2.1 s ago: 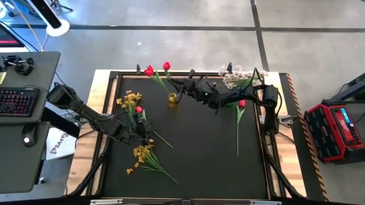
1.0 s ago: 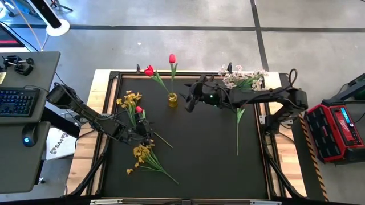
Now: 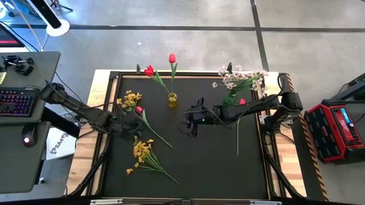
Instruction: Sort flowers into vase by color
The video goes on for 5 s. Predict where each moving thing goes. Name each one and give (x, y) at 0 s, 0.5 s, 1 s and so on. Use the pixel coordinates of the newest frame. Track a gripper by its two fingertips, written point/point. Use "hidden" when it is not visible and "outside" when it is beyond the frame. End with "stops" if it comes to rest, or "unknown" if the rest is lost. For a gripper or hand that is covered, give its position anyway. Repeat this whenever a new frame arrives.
red tulip: (151, 126) (151, 126) (151, 126) (151, 126) (153, 128) (164, 138) (167, 140) stops
yellow flower bunch: (131, 110) (131, 110) (131, 110) (132, 110) (136, 109) (147, 106) (171, 125) (186, 132) (186, 130) (217, 103) (241, 81)
left gripper: (140, 122)/(134, 132) (141, 124)/(135, 131) (141, 126)/(136, 130) (141, 128)/(137, 130) (139, 129)/(136, 130) (135, 124)/(134, 126) (152, 134)/(152, 136) (174, 129)/(174, 131) (177, 129)/(177, 132) (168, 117)/(169, 126) (160, 108)/(163, 121)
right gripper: (185, 113)/(182, 122) (185, 115)/(182, 125) (185, 117)/(183, 127) (189, 121)/(187, 132) (205, 136)/(205, 146) (204, 138)/(205, 149) (189, 132)/(188, 142) (186, 126)/(186, 138) (181, 129)/(181, 133) (212, 107)/(212, 110) (237, 90)/(236, 92)

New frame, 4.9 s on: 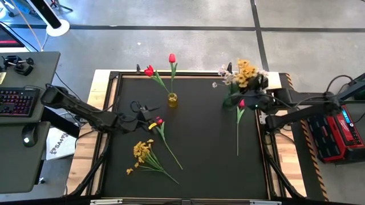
red tulip: (240, 123) (240, 123) (240, 123) (240, 123) (240, 123) (240, 123) (240, 123) (240, 123) (235, 130) (230, 136) (223, 140)
yellow flower bunch: (241, 81) (239, 82) (236, 83) (234, 84) (234, 86) (233, 88) stops
left gripper: (160, 108)/(163, 121) (159, 110)/(162, 122) (158, 113)/(160, 122) (156, 114)/(159, 122) (153, 113)/(156, 121) (150, 112)/(154, 119) stops
right gripper: (237, 89)/(237, 92) (235, 91)/(234, 94) (232, 93)/(232, 96) (231, 98)/(231, 102) (231, 108)/(232, 114) (232, 117)/(233, 127) (233, 124)/(236, 133) (234, 128)/(242, 129) (231, 133)/(236, 135) (229, 139)/(230, 141) (223, 142)/(221, 145)

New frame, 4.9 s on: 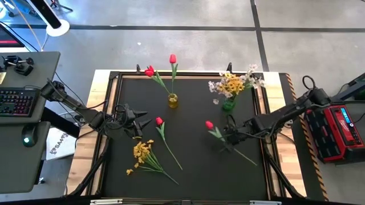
red tulip: (226, 141) (208, 135) (207, 134) (205, 132) (190, 120) (174, 93) (177, 76) (175, 76) (171, 81) (163, 84) (161, 86)
right gripper: (226, 143)/(225, 146) (208, 138)/(206, 140) (205, 133)/(202, 138) (201, 129)/(198, 134) (186, 117)/(185, 119) (172, 92)/(171, 94) (175, 76)/(174, 78) (173, 76)/(172, 78) (170, 81)/(169, 84) (172, 78)/(168, 86) (179, 95)/(177, 106)

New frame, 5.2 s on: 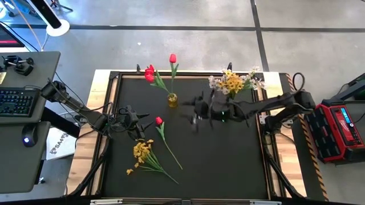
yellow flower bunch: (149, 160) (149, 160) (149, 160) (149, 160) (149, 160) (149, 160) (152, 161) (169, 159) (193, 150) (202, 144) (205, 141)
left gripper: (150, 114)/(154, 122) (147, 109)/(152, 116) (155, 120)/(157, 127) (154, 127)/(155, 135) (153, 134)/(153, 143) (152, 139)/(151, 149) (151, 140)/(150, 150) (149, 142)/(149, 152) (148, 142)/(148, 153) stops
right gripper: (181, 104)/(181, 116) (183, 134)/(182, 144) (180, 132)/(179, 142) (174, 143)/(172, 152) (169, 154)/(165, 162) (165, 165)/(161, 171) (167, 170)/(166, 173) (182, 167)/(181, 169) (204, 159)/(202, 161) (209, 150)/(207, 152) (211, 147)/(207, 148)

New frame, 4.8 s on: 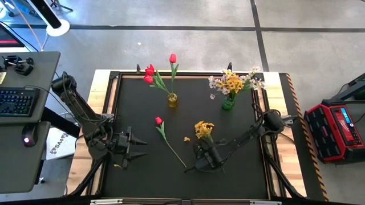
yellow flower bunch: (206, 141) (204, 141) (207, 140) (206, 139) (206, 138) (205, 139) (205, 139) (209, 136) (224, 126) (239, 104) (245, 89)
left gripper: (148, 143)/(147, 154) (147, 145)/(146, 155) (147, 145)/(146, 155) (147, 145)/(146, 155) (148, 146)/(147, 156) (149, 147)/(148, 157) (150, 146)/(150, 157) (152, 143)/(154, 155) (159, 136)/(161, 150) (164, 121)/(164, 135) (163, 113)/(164, 125)
right gripper: (211, 147)/(209, 148) (210, 146)/(205, 149) (212, 143)/(206, 147) (212, 141)/(204, 146) (211, 138)/(202, 143) (207, 137)/(202, 142) (204, 140)/(202, 142) (205, 140)/(203, 142) (222, 130)/(221, 132) (237, 109)/(236, 110) (241, 93)/(239, 95)

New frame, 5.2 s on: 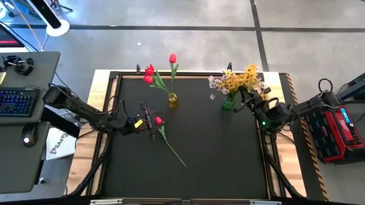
yellow flower bunch: (247, 86) (243, 84) (240, 86) (240, 89) (240, 90) (237, 92) stops
right gripper: (241, 89)/(240, 91) (239, 91)/(237, 92) (236, 94)/(235, 95) (237, 97)/(235, 98) (238, 98)/(236, 99) (238, 99)/(235, 101) (240, 97)/(235, 101) (244, 94)/(235, 100) (243, 93)/(235, 101) (244, 91)/(236, 100) (245, 89)/(237, 99)

